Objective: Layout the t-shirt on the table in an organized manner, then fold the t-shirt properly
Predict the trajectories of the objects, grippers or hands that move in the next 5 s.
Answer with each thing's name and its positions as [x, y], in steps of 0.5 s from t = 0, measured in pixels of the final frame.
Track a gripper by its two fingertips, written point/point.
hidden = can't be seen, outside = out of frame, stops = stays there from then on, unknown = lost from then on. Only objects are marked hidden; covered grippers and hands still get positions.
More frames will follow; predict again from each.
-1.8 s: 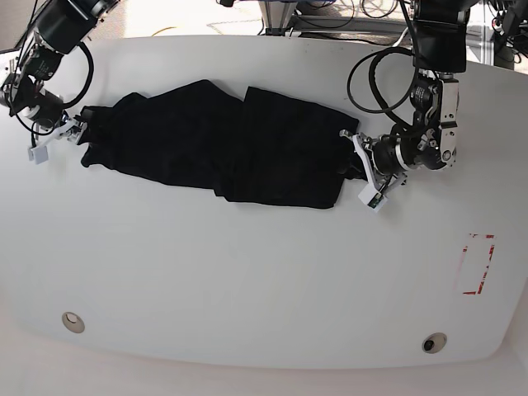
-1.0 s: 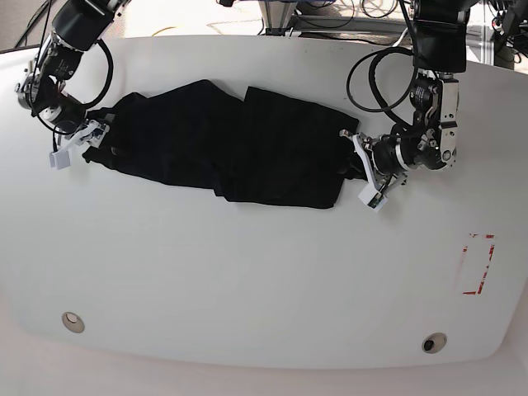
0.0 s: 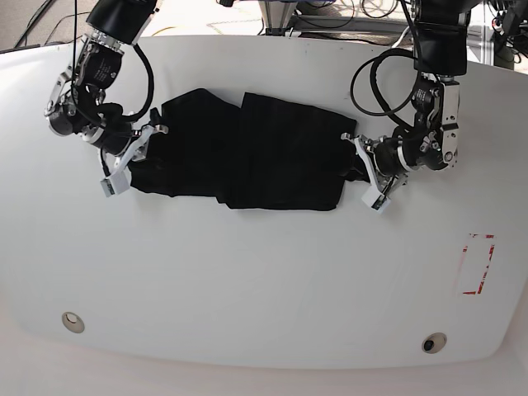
black t-shirt: [245, 152] [272, 158] [280, 159] [285, 162] [291, 161] [300, 159] [302, 158] [302, 158] [304, 161] [307, 182] [323, 193]
robot's left gripper: [342, 175]/[336, 171] [342, 175]/[336, 171] [342, 175]/[335, 171] [342, 175]/[335, 171] [349, 177]/[342, 173] [379, 194]/[372, 190] [446, 250]/[437, 248] [344, 217]/[336, 213] [315, 170]/[307, 165] [334, 198]/[327, 195] [348, 221]/[341, 216]
robot's right gripper: [166, 166]/[162, 166] [242, 175]/[238, 177] [292, 185]/[288, 188] [332, 174]/[319, 185] [364, 176]/[338, 202] [367, 163]/[344, 192] [314, 187]/[289, 218] [277, 214]/[273, 218] [269, 183]/[266, 186] [254, 159]/[251, 162] [250, 184]/[247, 187]

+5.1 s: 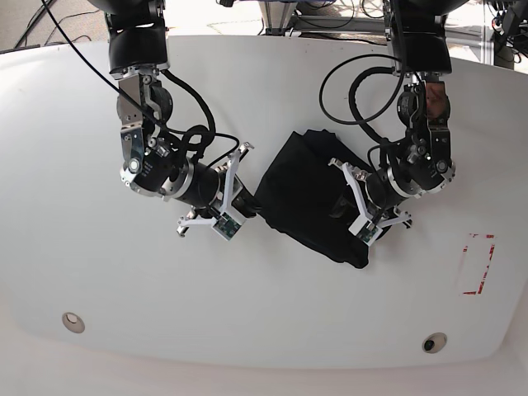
black t-shirt: [327, 196] [326, 197] [323, 201] [319, 200] [312, 194] [306, 188] stops
robot's left gripper: [343, 224]/[335, 218] [339, 168]/[332, 163] [334, 168]/[327, 163] [349, 191]/[342, 187] [377, 195]/[370, 190] [359, 223]/[351, 218] [324, 191]/[316, 186] [344, 163]/[336, 158] [352, 170]/[344, 165] [352, 228]/[343, 223] [354, 229]/[345, 224]
robot's right gripper: [252, 206]/[249, 210] [296, 227]/[293, 231] [298, 220]/[295, 223] [297, 176]/[294, 179] [298, 158]/[295, 161] [267, 216]/[264, 219] [287, 233]/[283, 236] [275, 221]/[272, 223] [268, 242]/[265, 245] [288, 241]/[285, 244] [290, 235]/[287, 238]

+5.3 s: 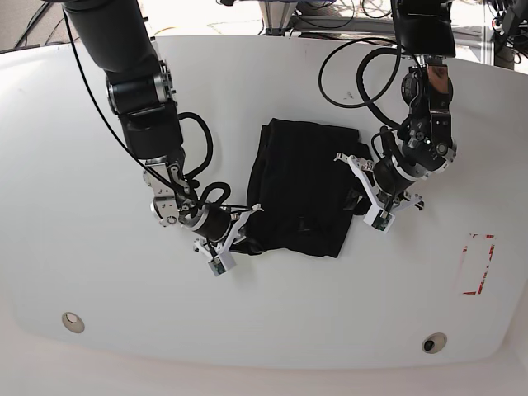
black t-shirt: [304, 186] [304, 186] [304, 186] [305, 186] [381, 193] [409, 185] [438, 176] [466, 169] [491, 163] [504, 156] [503, 155]
robot's left gripper: [354, 216]/[346, 212] [343, 212]/[335, 208] [289, 233]/[281, 229] [286, 206]/[278, 202] [363, 211]/[355, 210] [445, 198]/[437, 196] [450, 210]/[441, 207] [419, 182]/[411, 179] [471, 158]/[463, 157] [491, 145]/[484, 144] [461, 180]/[453, 177]
robot's right gripper: [266, 252]/[263, 254] [252, 269]/[249, 272] [213, 248]/[209, 251] [191, 232]/[187, 234] [188, 226]/[184, 229] [193, 207]/[188, 210] [193, 205]/[189, 207] [193, 204]/[189, 207] [194, 204]/[190, 207] [199, 205]/[195, 208] [198, 205]/[194, 208]

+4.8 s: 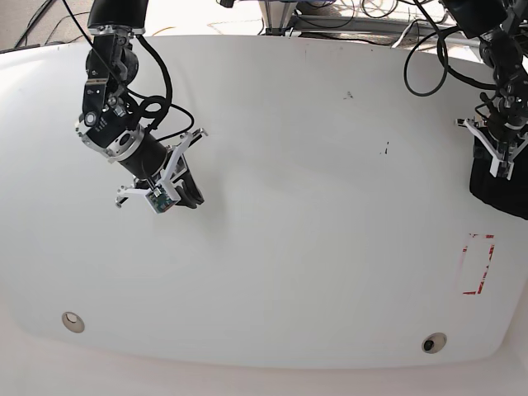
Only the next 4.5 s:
robot's left gripper: [483, 159]/[476, 158] [439, 208]/[430, 205] [401, 211]/[391, 208] [401, 153]/[391, 150] [414, 84]/[404, 81] [407, 26]/[398, 23] outside outside outside [377, 7]/[371, 7]
robot's right gripper: [199, 204]/[195, 207] [191, 208]/[187, 211] [188, 202]/[184, 204] [162, 152]/[158, 153] [165, 86]/[160, 87] [167, 32]/[162, 33] outside outside outside outside

